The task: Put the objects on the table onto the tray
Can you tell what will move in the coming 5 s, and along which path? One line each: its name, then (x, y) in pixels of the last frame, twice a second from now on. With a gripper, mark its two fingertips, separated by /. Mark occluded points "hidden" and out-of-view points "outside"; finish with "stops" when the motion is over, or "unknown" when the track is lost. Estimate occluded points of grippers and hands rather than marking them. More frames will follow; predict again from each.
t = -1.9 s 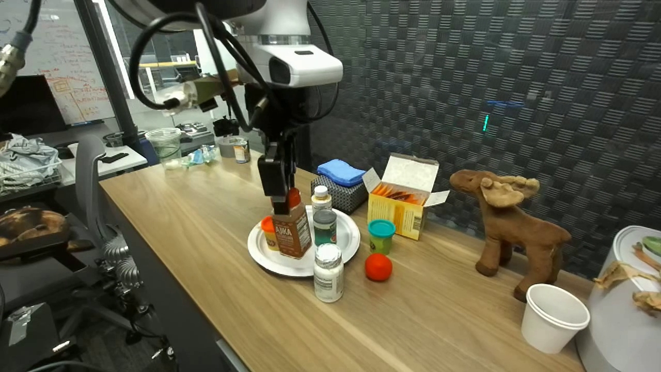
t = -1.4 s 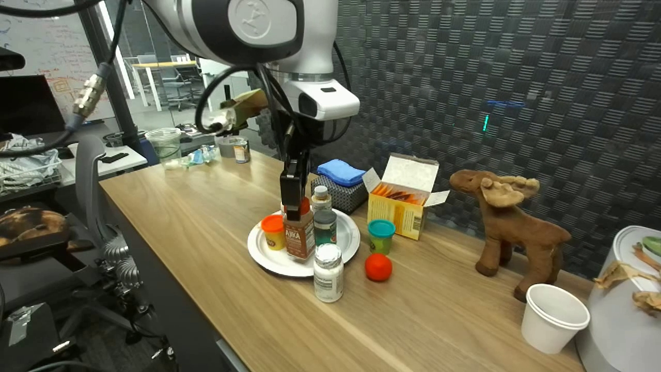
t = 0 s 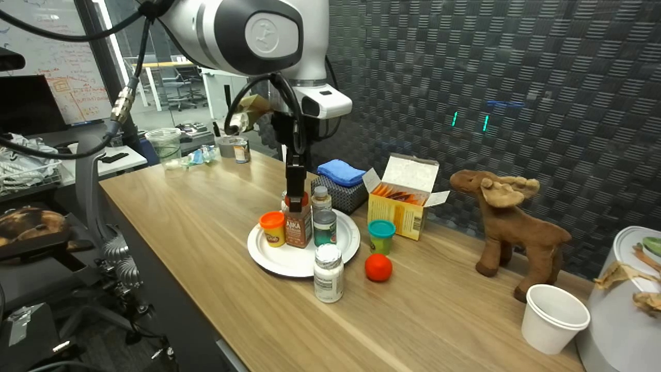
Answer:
white pill bottle: (328, 273) (328, 273) (328, 273) (328, 273) (328, 273) (328, 272) (316, 252) (291, 229) (279, 231) (278, 237) (279, 237)
gripper: (296, 211)/(297, 193) (299, 203)/(303, 175) (324, 254)/(335, 213) (330, 275)/(342, 233) (325, 278)/(337, 238) (325, 272)/(332, 249) (314, 253)/(320, 233) (282, 220)/(286, 203) (275, 229)/(278, 214) (275, 236)/(277, 221) (279, 237)/(283, 212)

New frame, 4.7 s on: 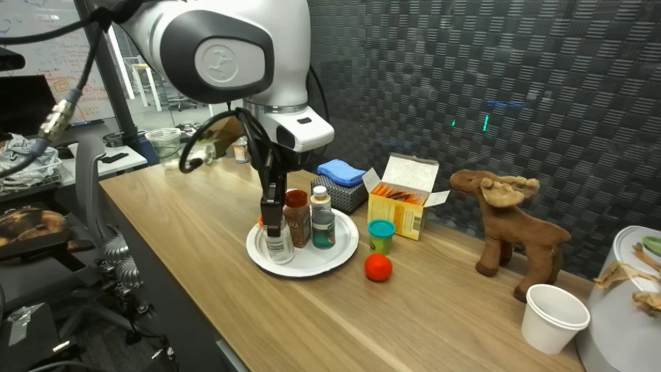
green dough tub with teal lid: (380, 238) (380, 238) (380, 238) (380, 238) (380, 238) (380, 238) (381, 236) (381, 237) (358, 241) (335, 245) (306, 249)
gripper: (274, 236)/(277, 220) (293, 232)/(298, 198) (325, 237)/(332, 197) (366, 229)/(368, 190) (382, 224)/(380, 191) (380, 241)/(378, 211) (382, 245)/(380, 224) (387, 247)/(386, 229) (368, 253)/(369, 231) (337, 254)/(336, 231) (307, 258)/(307, 236)

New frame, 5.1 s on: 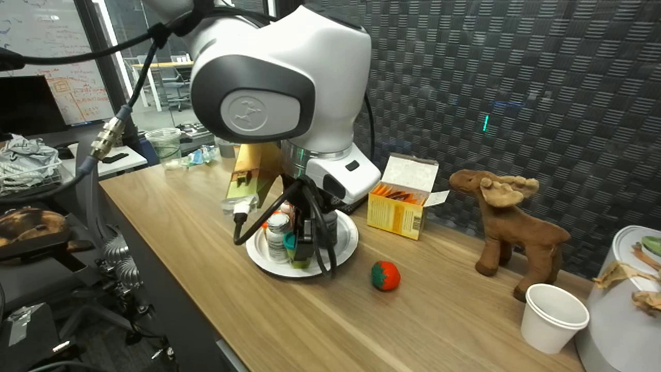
red toy strawberry: (385, 276) (385, 276) (385, 276) (385, 276) (385, 276) (388, 271) (390, 271) (378, 266) (352, 252) (329, 243) (316, 236)
gripper: (300, 260)/(300, 237) (288, 261)/(287, 237) (301, 269)/(300, 227) (343, 266)/(344, 220) (378, 278)/(382, 234) (377, 280)/(383, 246) (380, 281)/(386, 260) (376, 280)/(382, 259) (332, 255)/(336, 235) (305, 244)/(307, 225) (308, 242)/(310, 222)

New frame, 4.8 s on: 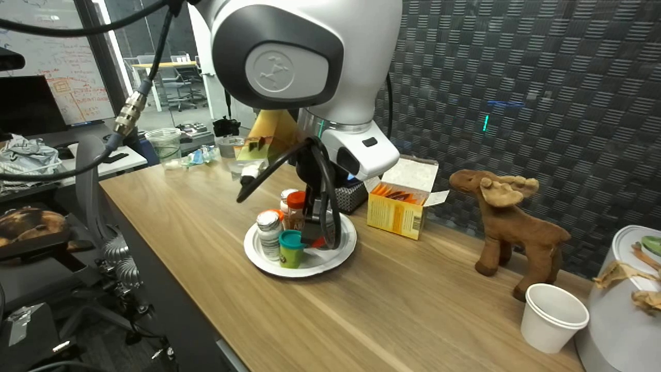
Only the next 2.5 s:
red toy strawberry: (315, 237) (317, 235) (319, 233) (316, 245) (316, 253) (316, 253)
gripper: (307, 243)/(309, 224) (310, 237)/(311, 218) (309, 236)/(309, 217) (309, 245)/(309, 208) (311, 245)/(310, 206) (303, 217)/(289, 187)

